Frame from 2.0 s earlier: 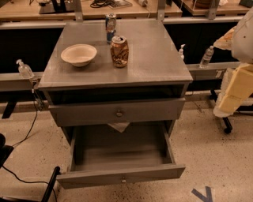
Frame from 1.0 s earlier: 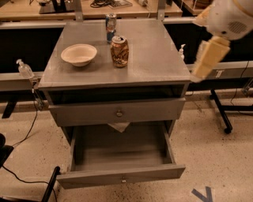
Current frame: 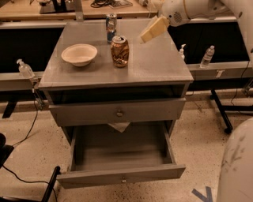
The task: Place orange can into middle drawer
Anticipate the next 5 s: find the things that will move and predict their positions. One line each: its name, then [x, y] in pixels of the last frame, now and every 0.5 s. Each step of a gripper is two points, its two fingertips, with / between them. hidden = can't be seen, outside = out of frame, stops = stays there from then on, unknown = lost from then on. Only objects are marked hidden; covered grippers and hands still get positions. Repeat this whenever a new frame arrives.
orange can: [119, 52] [119, 52] [119, 52] [119, 52] [120, 51] [125, 47] [139, 42] [151, 54] [151, 65] [151, 81] [149, 107]
robot gripper: [140, 41]/[141, 36] [129, 42]/[130, 36] [118, 50]/[122, 43] [111, 55]/[117, 45] [107, 50]/[113, 38] [112, 46]/[118, 32] [126, 43]/[131, 26] [138, 55]/[142, 37] [138, 66]/[142, 49] [140, 79]/[145, 65] [138, 105]/[145, 92]

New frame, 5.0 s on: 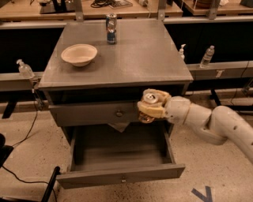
orange can: [149, 107] [145, 117] [141, 129] [140, 138] [138, 142] [135, 142] [133, 143] [132, 145] [131, 147] [131, 150] [131, 151]
robot gripper: [138, 105]/[145, 92] [135, 115]/[141, 102] [133, 129]/[137, 115] [133, 139]/[136, 125] [131, 143]/[134, 129] [128, 144]/[130, 131] [125, 145]/[127, 132] [124, 147]/[126, 134] [124, 149]/[126, 136] [124, 152]/[125, 139] [124, 153]/[125, 141]

